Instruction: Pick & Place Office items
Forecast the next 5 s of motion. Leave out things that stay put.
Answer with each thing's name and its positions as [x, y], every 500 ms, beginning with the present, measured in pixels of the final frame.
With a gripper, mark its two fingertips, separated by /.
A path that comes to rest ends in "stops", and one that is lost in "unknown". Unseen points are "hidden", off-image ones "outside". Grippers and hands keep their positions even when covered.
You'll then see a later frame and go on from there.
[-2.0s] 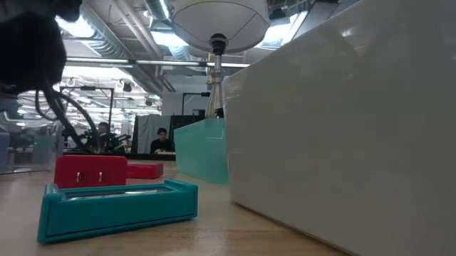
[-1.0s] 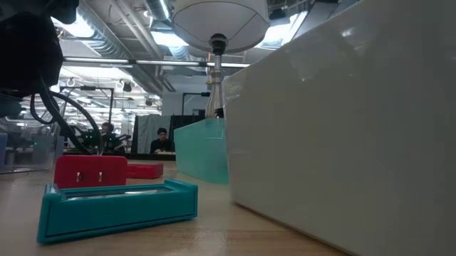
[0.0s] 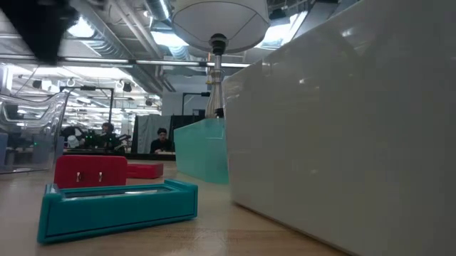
gray-blue block: [48, 150] [48, 150] [48, 150] [48, 150] [48, 150] [48, 150] [48, 150] [51, 147] [62, 125] [57, 83] [52, 40]
robot's left gripper: [56, 68]/[45, 69] [99, 82]/[99, 84] [87, 103]/[84, 105] [81, 118]/[70, 125] [69, 130]/[48, 136] [69, 134]/[51, 139] [54, 144]/[37, 149] [46, 146]/[41, 147] [74, 122]/[73, 123] [98, 86]/[99, 81] [86, 31]/[87, 13]

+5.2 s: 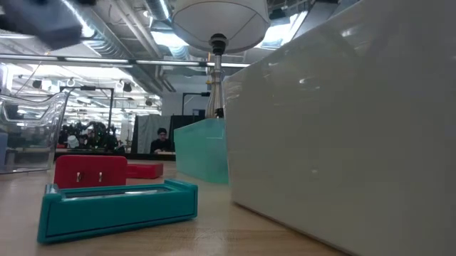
red plug-in charger: [90, 174] [90, 174] [90, 174] [90, 174] [90, 174] [90, 174] [90, 174] [93, 174] [104, 174] [111, 174] [116, 169]
robot's left gripper: [33, 24]/[37, 5] outside outside outside outside [128, 57]/[130, 43] [168, 96]/[145, 97] [145, 122]/[80, 127] [159, 148]/[93, 157] [154, 131]/[85, 131] [147, 183]/[83, 190]

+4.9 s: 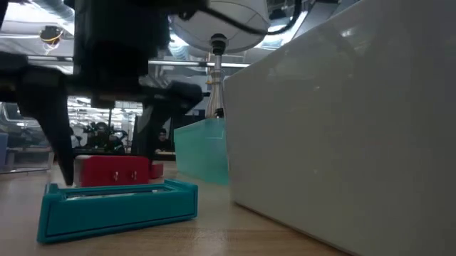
red plug-in charger: [112, 174] [133, 146] [117, 31] [9, 41] hidden hidden hidden hidden hidden hidden hidden
robot's left gripper: [146, 179]/[79, 186] [150, 152]/[109, 159] [122, 45]/[114, 35] outside outside outside outside outside outside [152, 40]/[157, 39] [167, 63]/[173, 64]

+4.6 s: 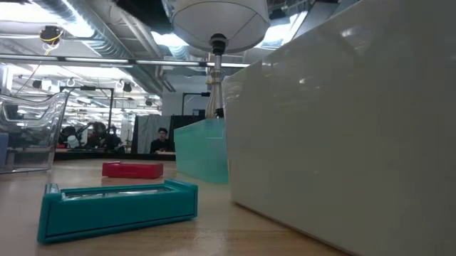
flat red rectangular case: [133, 170] [133, 170] [133, 170] [133, 170] [133, 170] [137, 155] [212, 39] [270, 6] [303, 20] hidden hidden
large white bin: [346, 129] [346, 129] [346, 129] [346, 129] [346, 129] [346, 129] [346, 129] [346, 129] [346, 129] [346, 129] [342, 116]
robot's left gripper: [165, 35]/[172, 33] [167, 83]/[171, 82] [151, 128]/[145, 129] [153, 143]/[143, 144] [146, 176]/[134, 185] [138, 171]/[133, 174] [227, 40]/[224, 30] outside [308, 14]/outside [353, 65]/[369, 42] [353, 113]/[370, 98]

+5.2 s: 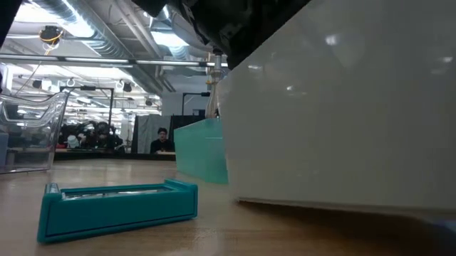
large white bin: [341, 110] [344, 129] stops
robot's left gripper: [351, 118]/[368, 106] [369, 104]/[394, 78] outside outside outside [173, 2]/outside [180, 18]/[181, 15] [177, 21]/[174, 20] stops
robot's right gripper: [400, 61]/[378, 83] [398, 61]/[377, 82] [379, 25]/[367, 61] [372, 17]/[361, 54] [375, 7]/[362, 48] [432, 16]/[402, 65] outside outside [444, 147]/outside [447, 174]/outside outside

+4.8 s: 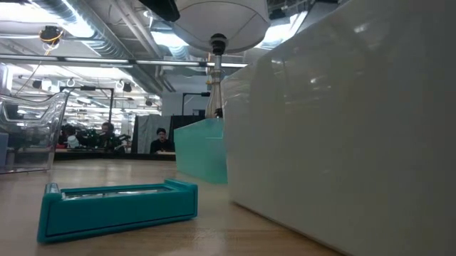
robot's left gripper: [177, 21]/[174, 20] [186, 18]/[184, 18] outside outside outside outside outside outside outside outside outside
robot's right gripper: [452, 185]/outside outside [402, 5]/[399, 40] outside outside outside outside outside outside outside outside

